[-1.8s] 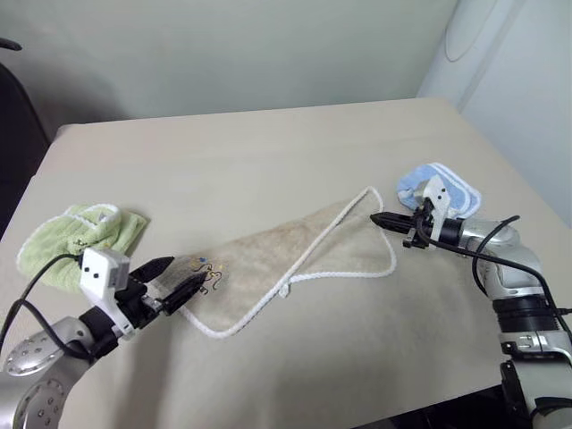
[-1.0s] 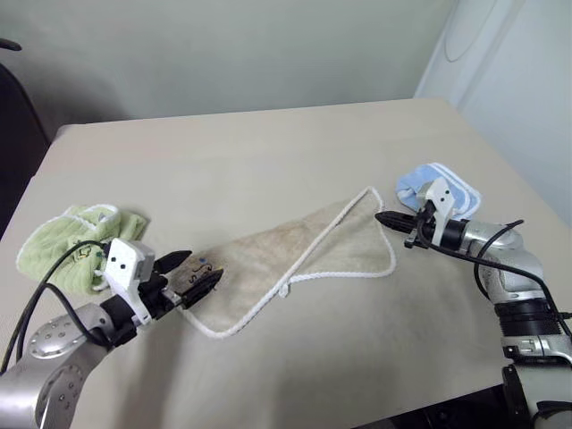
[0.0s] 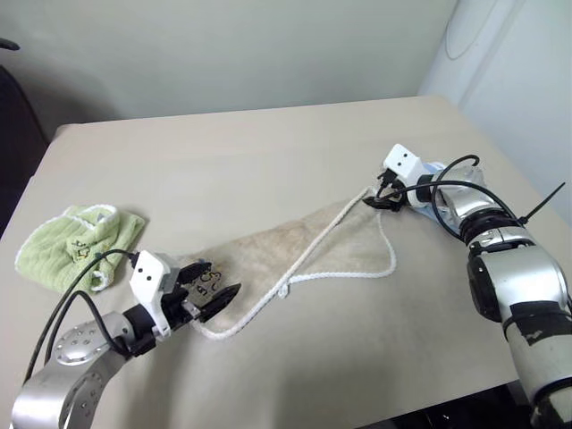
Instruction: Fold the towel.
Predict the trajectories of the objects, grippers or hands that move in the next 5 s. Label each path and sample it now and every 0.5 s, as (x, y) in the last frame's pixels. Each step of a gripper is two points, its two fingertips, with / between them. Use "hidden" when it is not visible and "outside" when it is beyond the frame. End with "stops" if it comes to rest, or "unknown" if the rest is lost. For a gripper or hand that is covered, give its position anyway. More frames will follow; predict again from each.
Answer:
beige towel with white trim: (279, 263) (279, 263) (279, 263) (279, 263) (279, 261) (279, 258) (279, 259) (278, 262) (277, 263) (279, 257) (284, 224)
left gripper: (211, 263)/(241, 284) (212, 261)/(242, 283) (213, 259)/(243, 280) (211, 259)/(242, 281) (203, 276)/(230, 304) (205, 300)/(219, 342) (225, 313)/(227, 355) (226, 324)/(229, 341) (227, 330)/(230, 336) (224, 304)/(227, 310) (188, 204)/(191, 208)
right gripper: (362, 200)/(377, 179) (358, 198)/(374, 182) (357, 198)/(372, 185) (362, 198)/(374, 188) (369, 193)/(375, 188) (369, 191)/(373, 188) (363, 194)/(366, 191) (370, 200)/(373, 197) (374, 203)/(377, 200) (374, 199)/(378, 196) (393, 163)/(396, 160)

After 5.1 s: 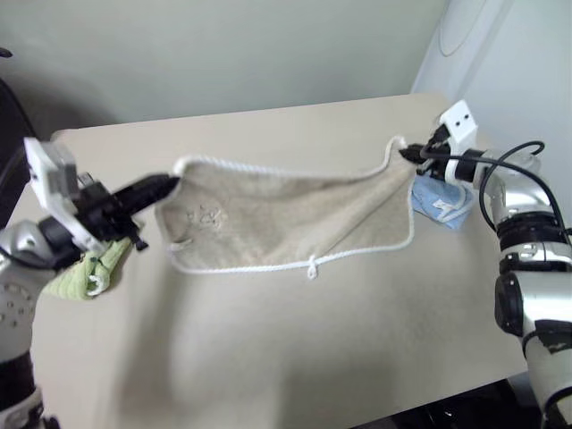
beige towel with white trim: (286, 214) (270, 130) (282, 257) stops
left gripper: (176, 176)/(180, 180) (119, 115)/(122, 120) (154, 283)/(158, 285) (162, 276)/(168, 279) (170, 269)/(178, 273) (173, 265)/(188, 272) (152, 296)/(174, 304) (152, 309)/(173, 318) (154, 311)/(163, 315) (161, 295)/(166, 299) (184, 293)/(189, 296)
right gripper: (399, 152)/(402, 149) (417, 101)/(421, 98) (397, 231)/(403, 226) (395, 231)/(402, 225) (394, 230)/(402, 224) (391, 234)/(401, 224) (406, 239)/(422, 227) (410, 246)/(427, 233) (410, 250)/(425, 239) (416, 244)/(421, 240) (407, 262)/(404, 252)

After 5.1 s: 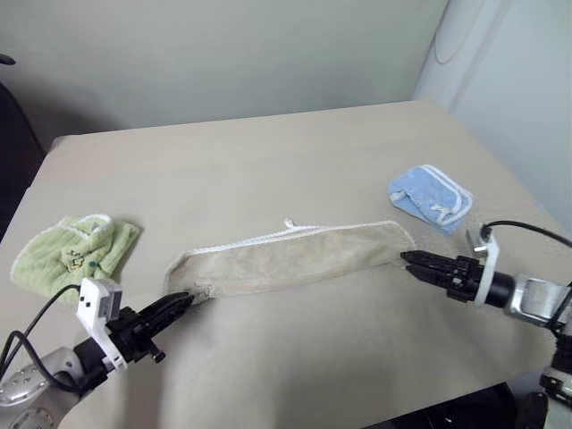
left gripper: (189, 293)/(194, 297) (198, 290)/(204, 293) (202, 289)/(207, 291) (204, 283)/(209, 286) (207, 277)/(212, 280) (208, 271)/(214, 274) (207, 273)/(212, 276) (191, 284)/(196, 285) (175, 294)/(181, 293) (198, 304)/(202, 304) (219, 275)/(215, 285)
right gripper: (405, 267)/(400, 255) (383, 256)/(372, 235) (393, 248)/(379, 224) (378, 241)/(367, 226) (352, 234)/(346, 225) (319, 239)/(317, 235) (302, 260)/(313, 244) (308, 245)/(315, 234) (313, 230)/(317, 225) (305, 205)/(307, 202) (309, 197)/(311, 195)

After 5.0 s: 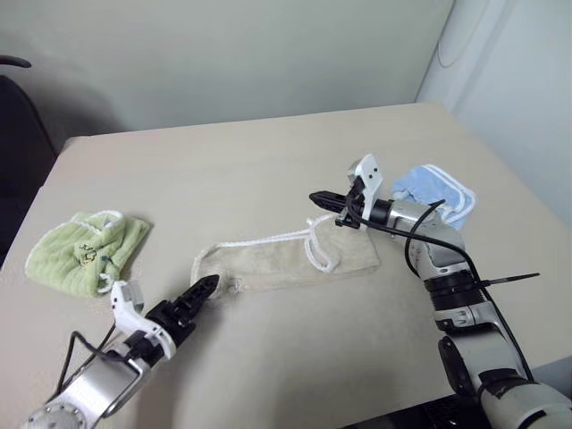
beige towel with white trim: (286, 259) (286, 256) (242, 256) (280, 247) (296, 248) (298, 249) (299, 251) (300, 252) (302, 254) (302, 255) (295, 255)
left gripper: (219, 275)/(215, 285) (214, 265)/(212, 276) (159, 260)/(157, 268) (258, 233)/(256, 238) (302, 230)/(301, 233) (288, 223)/(288, 225) (273, 215)/(275, 218) (258, 239)/(259, 241) (221, 257)/(223, 259) (206, 275)/(208, 277) (212, 272)/(214, 274)
right gripper: (309, 197)/(311, 195) (308, 197)/(310, 194) (314, 199)/(315, 197) (323, 191)/(325, 190) (335, 187)/(337, 185) (333, 193)/(335, 191) (332, 198)/(333, 197) (321, 213)/(327, 207) (328, 219)/(341, 209) (337, 230)/(334, 226) (318, 244)/(312, 239)

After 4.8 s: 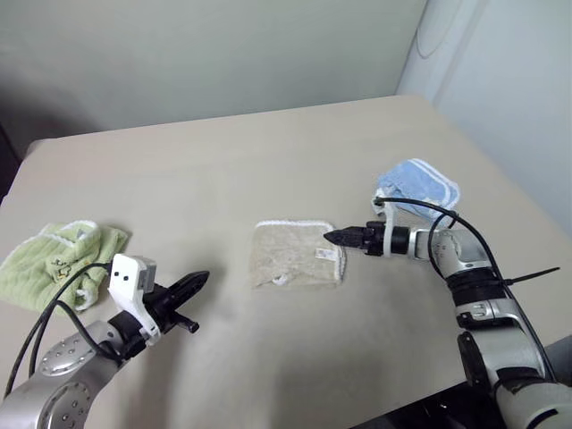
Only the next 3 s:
beige towel with white trim: (298, 255) (290, 255) (320, 220) (380, 195) (418, 184) stops
left gripper: (207, 272)/(209, 273) (220, 272)/(222, 274) (218, 275)/(220, 278) (226, 268)/(228, 270) (226, 269)/(227, 271) (194, 249)/(197, 251) (156, 219)/(159, 221)
right gripper: (329, 240)/(324, 235) (302, 249)/(295, 244) (335, 211)/(330, 206) (393, 197)/(390, 192) (428, 190)/(426, 182) (394, 178)/(403, 162) (328, 185)/(349, 157)

